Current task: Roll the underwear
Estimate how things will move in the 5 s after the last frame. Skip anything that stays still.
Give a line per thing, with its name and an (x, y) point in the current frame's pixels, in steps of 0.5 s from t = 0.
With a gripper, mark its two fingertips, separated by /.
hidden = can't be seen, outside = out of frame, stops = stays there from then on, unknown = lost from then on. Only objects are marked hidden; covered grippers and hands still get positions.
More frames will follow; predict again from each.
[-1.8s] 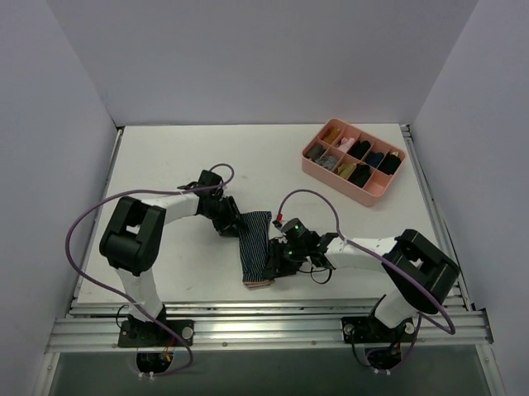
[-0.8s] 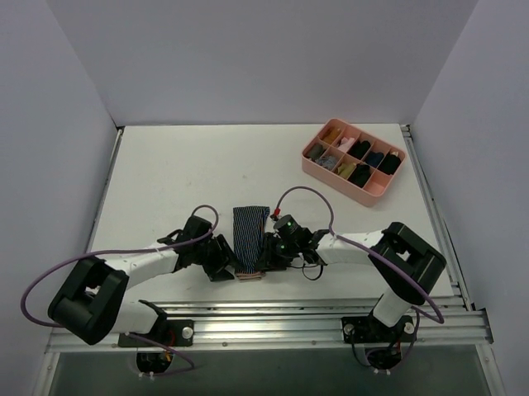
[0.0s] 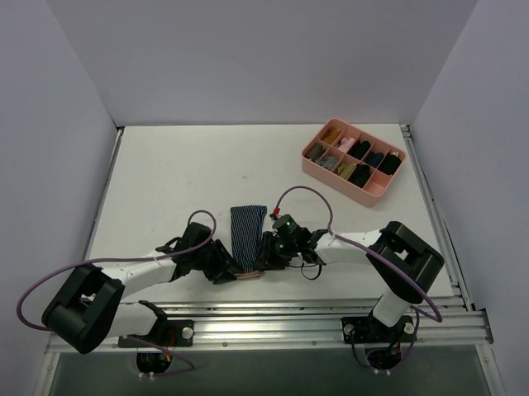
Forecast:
robot's left gripper: (236, 277)/(243, 270) (240, 273)/(240, 273) (242, 264)/(242, 264) (237, 265)/(237, 265) (238, 265)/(238, 265) (240, 263)/(240, 263) (231, 257)/(235, 252) (209, 255)/(216, 248) (214, 253)/(220, 245) (217, 256)/(225, 243) (219, 258)/(227, 245)
robot's right gripper: (254, 266)/(261, 267) (256, 265)/(265, 265) (244, 264)/(257, 251) (248, 275)/(256, 257) (241, 278)/(248, 260) (243, 272)/(249, 258) (241, 265)/(243, 261) (238, 264)/(241, 261) (236, 257)/(238, 256) (231, 259)/(233, 259) (232, 263)/(234, 263)

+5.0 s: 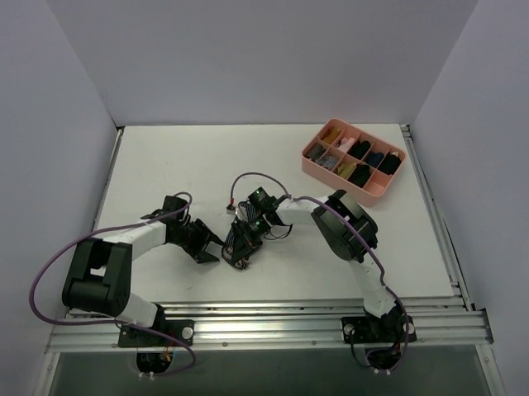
dark striped underwear: (244, 234) (244, 234) (244, 234) (245, 233) (248, 232) (250, 229) (250, 229) (252, 229) stops
robot's left gripper: (219, 258)/(227, 245) (215, 262)/(223, 250) (219, 261)/(226, 251) (225, 257)/(231, 248) (227, 255)/(233, 247) (220, 260)/(228, 250) (228, 251)/(234, 242) (238, 246)/(238, 246) (239, 245)/(239, 245) (235, 249)/(239, 244) (227, 260)/(235, 251)
robot's right gripper: (232, 263)/(234, 263) (229, 259)/(231, 260) (230, 260)/(233, 261) (230, 257)/(235, 259) (236, 256)/(238, 256) (237, 252)/(239, 253) (235, 252)/(237, 253) (235, 253)/(241, 255) (236, 254)/(245, 251) (242, 254)/(245, 253) (239, 261)/(241, 261)

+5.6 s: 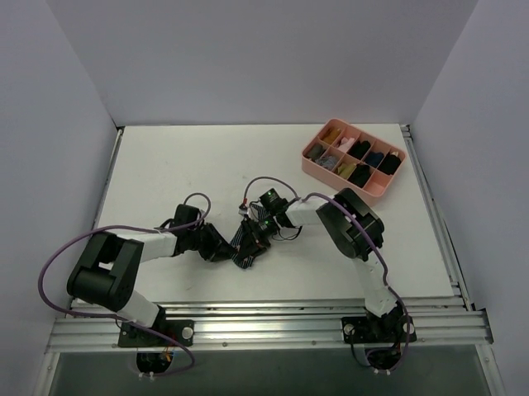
dark striped underwear: (252, 235) (254, 236) (253, 236) (257, 232) (256, 233) (251, 233) (239, 240) (239, 242) (243, 242) (246, 239) (249, 238)
robot's left gripper: (234, 255)/(236, 252) (236, 252)/(236, 252) (234, 251)/(234, 251) (234, 251)/(234, 251) (234, 254)/(234, 254) (225, 254)/(230, 250) (210, 252)/(221, 242) (214, 259)/(225, 249) (225, 252)/(225, 252) stops
robot's right gripper: (238, 260)/(241, 261) (242, 254)/(250, 254) (234, 251)/(246, 243) (230, 255)/(242, 244) (234, 265)/(244, 252) (235, 258)/(238, 254) (226, 258)/(229, 256) (224, 260)/(227, 259) (224, 261)/(235, 255) (225, 265)/(237, 254) (221, 267)/(232, 254)

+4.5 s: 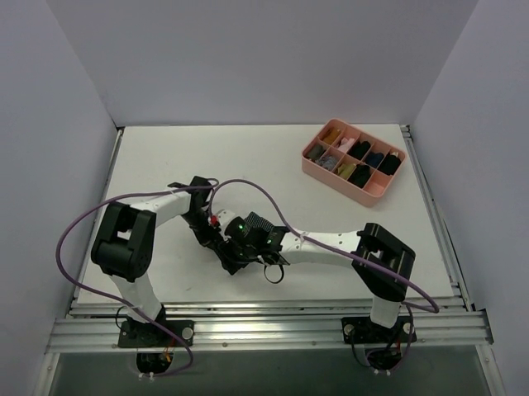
robot's left gripper: (225, 252)/(225, 252) (226, 254)/(226, 254) (226, 255)/(226, 254) (209, 245)/(220, 237) (221, 248)/(234, 239) (229, 252)/(238, 246) (239, 248)/(239, 248) (238, 251)/(239, 251) (238, 252)/(238, 252) (220, 247)/(233, 240) (222, 250)/(236, 241)
robot's right gripper: (224, 265)/(237, 254) (221, 267)/(232, 254) (227, 264)/(230, 261) (233, 254)/(236, 253) (238, 254)/(240, 253) (239, 254)/(241, 253) (246, 250)/(254, 247) (236, 264)/(246, 254) (240, 259)/(243, 256) (242, 255)/(245, 253) (241, 253)/(243, 252)

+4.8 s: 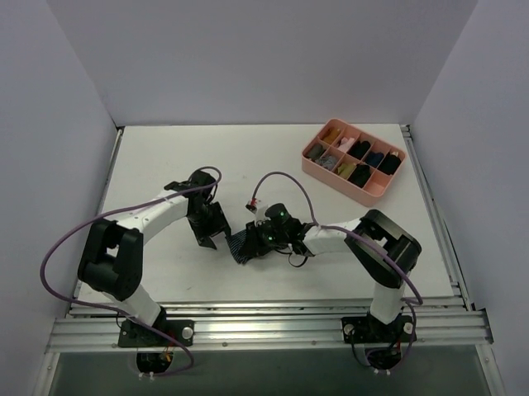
dark striped underwear: (248, 244) (247, 244) (249, 244) (253, 245) (257, 247) (257, 249) stops
robot's left gripper: (217, 247)/(231, 239) (226, 250)/(240, 241) (233, 248)/(238, 245) (234, 252)/(239, 249) (235, 257)/(241, 254) (234, 260)/(240, 257) (217, 251)/(227, 243) (221, 252)/(233, 244) (232, 253)/(245, 245) (242, 254)/(243, 254) (242, 256)/(244, 255)
robot's right gripper: (241, 253)/(244, 252) (241, 253)/(243, 252) (243, 252)/(244, 251) (250, 251)/(261, 245) (230, 264)/(242, 252) (238, 267)/(243, 261) (248, 267)/(252, 265) (246, 266)/(250, 265) (245, 265)/(249, 264) (244, 265)/(249, 263) (257, 266)/(271, 259)

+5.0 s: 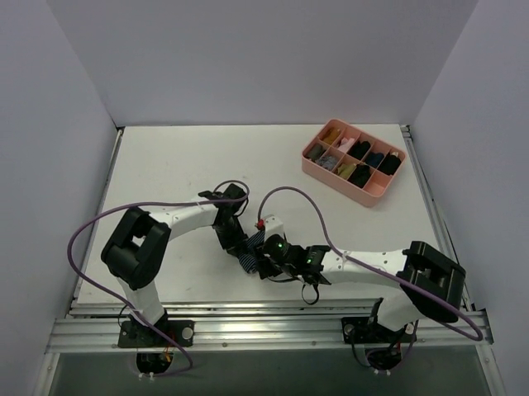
dark striped underwear: (256, 252) (260, 252) (262, 252) (261, 255) (252, 257) (249, 256) (252, 255) (257, 257) (263, 256) (267, 255) (259, 254)
robot's left gripper: (242, 256)/(244, 255) (242, 259)/(245, 258) (240, 262)/(243, 261) (239, 265)/(243, 264) (219, 262)/(230, 254) (221, 259)/(234, 250) (233, 259)/(242, 254) (242, 258)/(245, 257) (250, 259)/(253, 258) (250, 260)/(253, 259) (240, 263)/(243, 262)
robot's right gripper: (257, 266)/(271, 259) (243, 269)/(258, 257) (241, 275)/(253, 263) (245, 271)/(249, 268) (243, 270)/(248, 268) (241, 269)/(245, 268) (242, 268)/(246, 267) (250, 264)/(263, 260) (254, 261)/(270, 251) (251, 272)/(265, 261) (248, 270)/(253, 267)

